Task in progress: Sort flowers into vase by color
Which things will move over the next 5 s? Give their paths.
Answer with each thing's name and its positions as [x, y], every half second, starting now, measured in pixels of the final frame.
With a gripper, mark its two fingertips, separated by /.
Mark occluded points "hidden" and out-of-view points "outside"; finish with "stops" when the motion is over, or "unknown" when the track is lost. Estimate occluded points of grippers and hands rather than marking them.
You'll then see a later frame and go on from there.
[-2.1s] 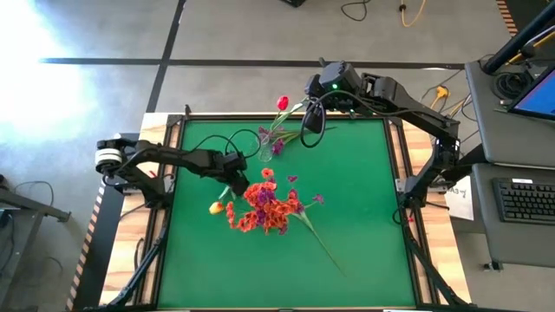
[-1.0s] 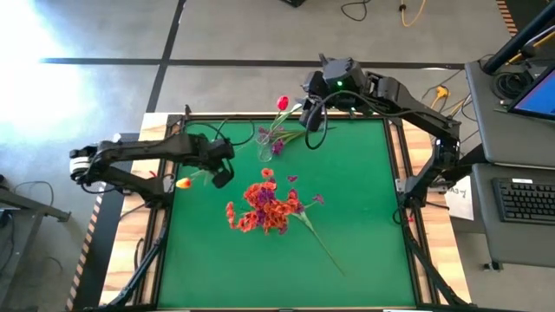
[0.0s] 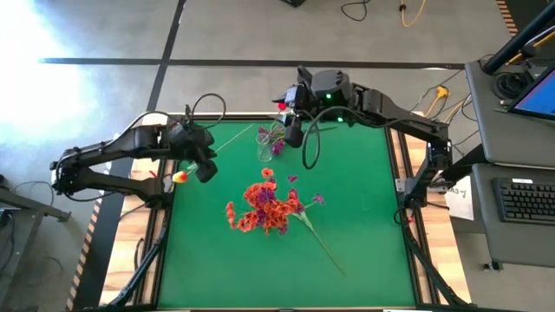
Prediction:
yellow tulip: [208, 158] [206, 150] [207, 149] [212, 151] [214, 152] [215, 152] [225, 153] [262, 131] [277, 121] [270, 131] [263, 141]
robot's left gripper: [215, 154]/[215, 154] [212, 148]/[212, 148] [214, 147]/[214, 147] [220, 146]/[220, 146] [220, 148]/[220, 148] [221, 150]/[221, 150] [228, 144]/[229, 147] [241, 102]/[242, 117] [244, 140]/[236, 156] [266, 140]/[261, 154] [279, 131]/[278, 146]
robot's right gripper: [270, 116]/[273, 103] [288, 125]/[291, 112] [282, 145]/[282, 129] [253, 128]/[252, 117] [245, 125]/[243, 116] [245, 117]/[244, 113] [248, 112]/[248, 112] [283, 100]/[283, 100] [284, 120]/[284, 120] [288, 136]/[288, 136] [290, 141]/[290, 141]

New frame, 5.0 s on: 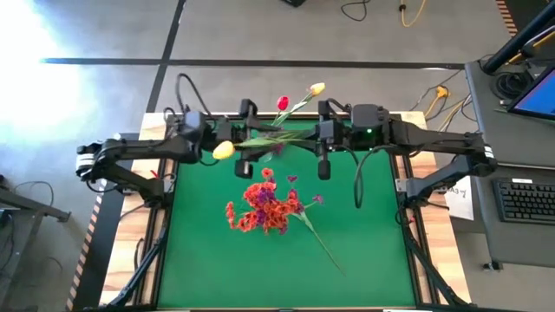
yellow tulip: [263, 141] [258, 130] [254, 119] [237, 107] [227, 103] [226, 106] [225, 105] [230, 105] [236, 107] [240, 112] [245, 116]
robot's left gripper: [279, 131]/[278, 146] [287, 130]/[287, 140] [275, 113]/[275, 114] [243, 89]/[243, 89] [238, 105]/[238, 105] [238, 108]/[238, 108] [240, 109]/[240, 109] [244, 112]/[244, 112] [247, 115]/[247, 115] [250, 111]/[248, 117] [251, 107]/[248, 118]
robot's right gripper: [290, 141]/[290, 141] [282, 137]/[282, 137] [284, 122]/[285, 113] [288, 110]/[294, 95] [289, 108]/[296, 92] [290, 104]/[297, 89] stops

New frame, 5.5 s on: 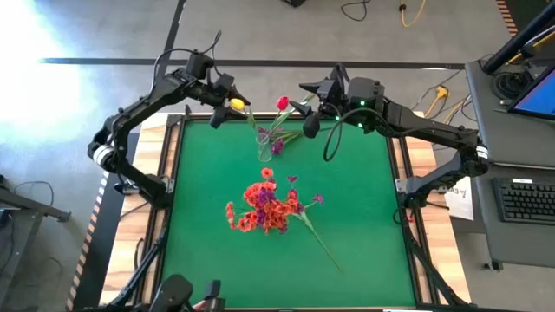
purple flower sprig: [288, 136] [288, 136] [288, 136] [288, 136] [288, 136] [288, 136] [288, 136] [288, 136] [289, 131] [293, 131] [307, 139]
robot's left gripper: [249, 105]/[247, 117] [247, 91]/[246, 104] [239, 80]/[239, 94] [227, 91]/[227, 104] [222, 99]/[223, 110] stops
robot's right gripper: [291, 101]/[300, 86] [302, 92]/[312, 78] [321, 85]/[332, 74] [335, 103]/[345, 94] [322, 125]/[329, 116] [310, 137]/[313, 127] [310, 132]/[313, 123] [307, 135]/[309, 127] [310, 136]/[311, 133] [315, 139]/[315, 138] [330, 144]/[330, 143]

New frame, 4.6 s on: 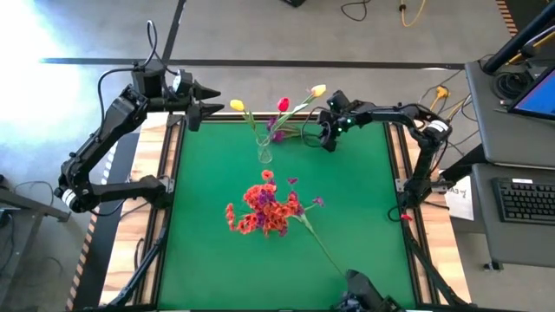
purple flower sprig: [294, 132] [310, 141] [321, 164] [323, 172] [323, 172] [323, 171] [323, 170] [323, 169] [324, 167] [326, 163] [332, 161]
robot's left gripper: [220, 95]/[223, 106] [220, 96]/[223, 107] [220, 96]/[223, 107] [220, 96]/[223, 107] [220, 96]/[223, 107] [220, 97]/[223, 108] [220, 97]/[223, 108] [205, 108]/[209, 120] [223, 136]/[223, 151] [218, 141]/[219, 155] [213, 146]/[213, 159]
robot's right gripper: [318, 138]/[318, 138] [333, 147]/[333, 147] [346, 174]/[346, 174] [345, 177]/[350, 171] [326, 172]/[333, 162] [326, 177]/[332, 168] [326, 171]/[333, 162] [330, 179]/[339, 168] [329, 176]/[335, 167] [331, 172]/[333, 170] [340, 170]/[340, 169]

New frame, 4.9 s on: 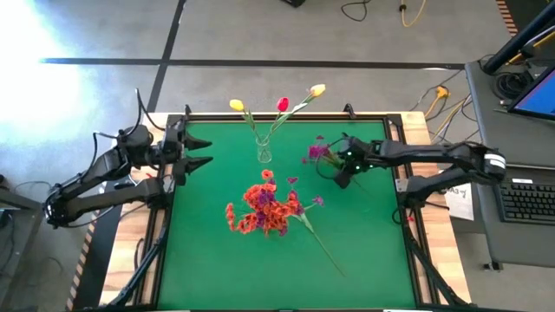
purple flower sprig: [331, 160] [336, 164] [339, 159] [334, 149] [333, 144] [322, 150] [293, 157] [273, 161] [261, 169] [253, 177] [251, 183]
robot's left gripper: [212, 145]/[213, 158] [214, 146]/[215, 158] [214, 146]/[215, 158] [216, 147]/[217, 158] [219, 144]/[220, 157] [226, 150]/[226, 163] stops
robot's right gripper: [338, 170]/[339, 169] [345, 174]/[345, 174] [348, 170]/[348, 169] [335, 156]/[335, 156] [326, 152]/[326, 151] [310, 157]/[310, 156] [285, 167]/[285, 167] [263, 173]/[263, 172] [253, 181]/[253, 180] [255, 186]/[255, 185] [253, 191]/[253, 191]

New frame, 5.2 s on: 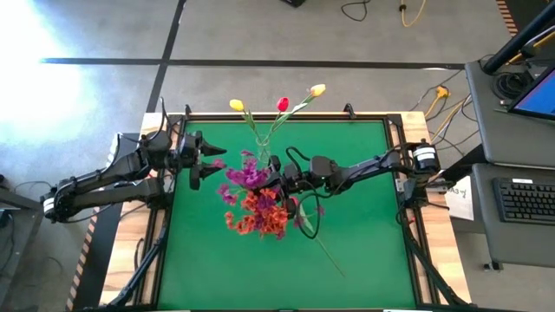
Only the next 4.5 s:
robot's left gripper: [226, 153]/[226, 165] [224, 147]/[223, 161] [205, 138]/[203, 155] [218, 151]/[217, 166] [223, 156]/[222, 170] [229, 161]/[225, 177] [234, 169]/[227, 187] [244, 176]/[233, 197] [259, 179]/[249, 198] [261, 183]/[255, 193]

